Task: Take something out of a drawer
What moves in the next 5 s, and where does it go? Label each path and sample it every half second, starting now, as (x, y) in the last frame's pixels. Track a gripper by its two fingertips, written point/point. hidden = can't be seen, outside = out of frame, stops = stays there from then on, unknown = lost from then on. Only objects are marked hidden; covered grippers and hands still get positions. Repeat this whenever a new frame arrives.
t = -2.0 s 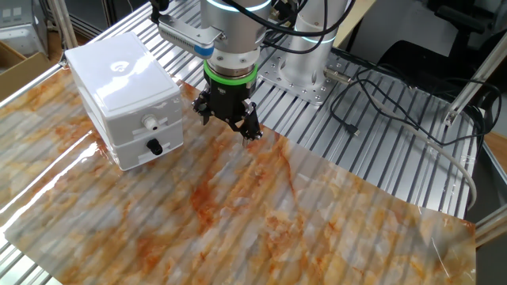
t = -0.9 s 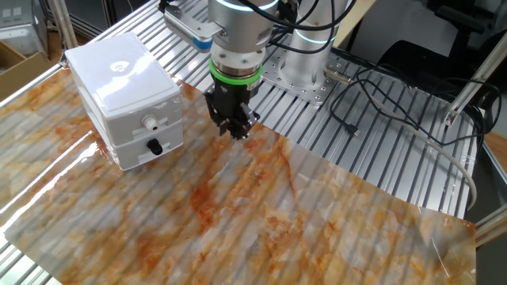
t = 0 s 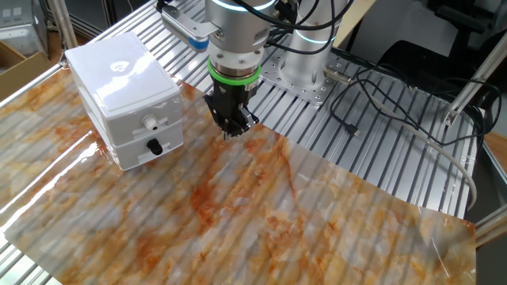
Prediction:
gripper: (229, 139)/(229, 139) (228, 139)/(228, 139) (224, 139)/(224, 139) (217, 138)/(217, 138) (209, 138)/(209, 138) (194, 138)/(194, 138) (178, 136)/(178, 136) (168, 140)/(169, 140) (157, 143)/(163, 137) (149, 142)/(163, 133) (142, 139)/(158, 131)

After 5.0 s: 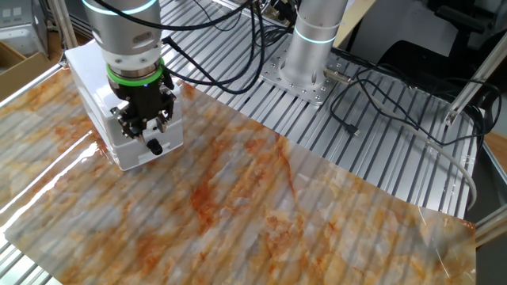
gripper: (142, 139)/(158, 131) (136, 139)/(158, 129) (135, 139)/(160, 128) (137, 137)/(162, 125) (140, 134)/(164, 124) (143, 133)/(167, 123) (146, 133)/(162, 126) stops

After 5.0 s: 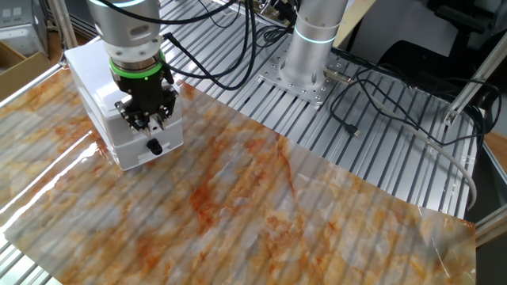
white drawer with white knob: (133, 105) (134, 106) (135, 108) (137, 112) (140, 115) (144, 119) (147, 123) (151, 127) (154, 131) (157, 134) (159, 137)
gripper: (148, 133)/(158, 128) (148, 135)/(159, 130) (150, 137)/(160, 132) (152, 140)/(162, 136) (156, 145)/(166, 141) (159, 148)/(170, 144) (163, 152)/(173, 147) (166, 157)/(176, 152) (169, 160)/(180, 155) (173, 164)/(183, 159) (174, 166)/(185, 161)

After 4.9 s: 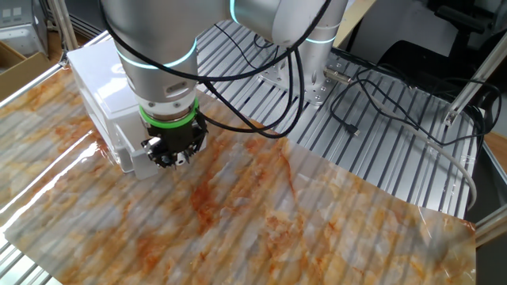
gripper: (174, 165)/(185, 160) (175, 165)/(186, 160) (170, 168)/(187, 160) (155, 161)/(195, 143) (146, 149)/(191, 128) (142, 140)/(187, 119) (142, 133)/(185, 114) (139, 136)/(182, 116) (145, 136)/(185, 119) (146, 142)/(179, 127) (143, 143)/(185, 125)

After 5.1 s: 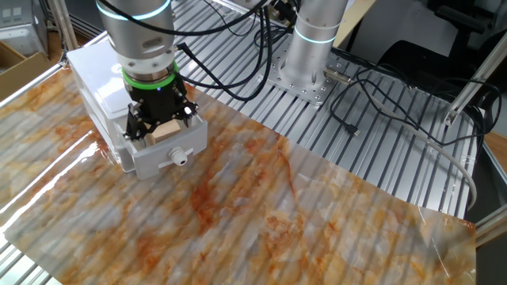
large wooden block: (164, 130) (164, 130) (164, 130) (164, 131) (165, 131) (166, 131) (166, 131) (165, 127) (166, 121) (170, 123) (176, 123)
gripper: (142, 144)/(184, 126) (143, 145)/(181, 128) (149, 145)/(182, 131) (148, 145)/(186, 129) (150, 146)/(182, 131) (153, 146)/(182, 131) (156, 145)/(178, 134) (154, 141)/(177, 128) (156, 132)/(177, 119) (160, 134)/(181, 122) (165, 136)/(186, 124)

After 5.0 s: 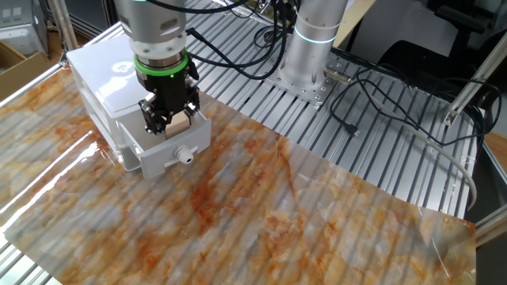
large wooden block: (176, 123) (180, 121) (183, 116) (192, 107) (204, 95) (214, 86) (234, 97) (252, 114) (254, 133) (252, 146) (250, 151)
gripper: (165, 136)/(186, 124) (170, 135)/(191, 122) (175, 127)/(193, 112) (187, 117)/(199, 98) (205, 102)/(209, 81) (236, 94)/(229, 75) (262, 101)/(247, 84) (272, 116)/(254, 102) (273, 136)/(253, 123) (269, 148)/(250, 136) (266, 152)/(248, 140)

